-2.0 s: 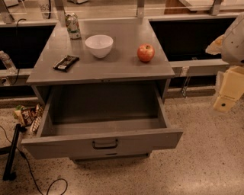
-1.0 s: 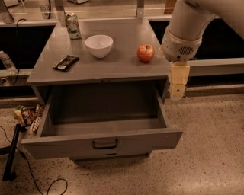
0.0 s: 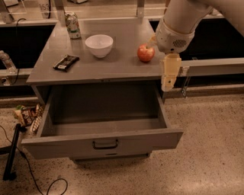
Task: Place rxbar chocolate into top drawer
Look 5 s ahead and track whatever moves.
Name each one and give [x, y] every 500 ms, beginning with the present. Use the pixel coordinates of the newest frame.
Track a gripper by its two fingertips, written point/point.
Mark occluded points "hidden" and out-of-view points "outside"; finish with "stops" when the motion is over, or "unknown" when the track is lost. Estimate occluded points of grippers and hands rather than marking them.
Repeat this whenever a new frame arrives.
robot gripper: [148, 46]/[165, 91] [149, 40]/[179, 95] [156, 40]/[189, 97] [144, 40]/[178, 91] [119, 42]/[156, 77] [97, 45]/[131, 73] [85, 48]/[117, 74] [74, 42]/[109, 68] [60, 38]/[102, 59] [46, 38]/[94, 54] [41, 46]/[89, 58]

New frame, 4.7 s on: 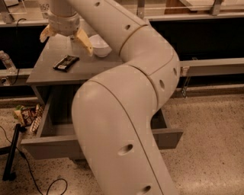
robot gripper: [42, 41]/[91, 55] [40, 48]/[88, 60] [41, 50]/[87, 62] [42, 51]/[88, 62] [42, 51]/[86, 62] [40, 56]/[84, 64] [46, 60]/[81, 65] [53, 62]/[76, 65] [55, 60]/[70, 64] [54, 59]/[70, 64] [58, 58]/[74, 64]

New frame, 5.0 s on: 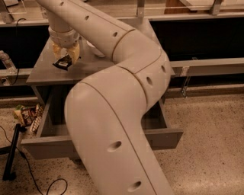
black rxbar chocolate bar: [67, 61] [72, 66] [80, 73] [88, 80] [93, 87] [96, 96] [100, 105] [106, 111] [110, 119] [112, 125] [112, 125]
robot gripper: [58, 58]/[74, 64] [63, 61]/[79, 68] [72, 67]/[87, 76] [81, 75]/[94, 84] [86, 81]/[98, 92] [91, 91]/[100, 101] [95, 100]/[103, 111] [101, 105]/[109, 117] [102, 97]/[117, 119] [107, 86]/[124, 112] [123, 84]/[127, 93]

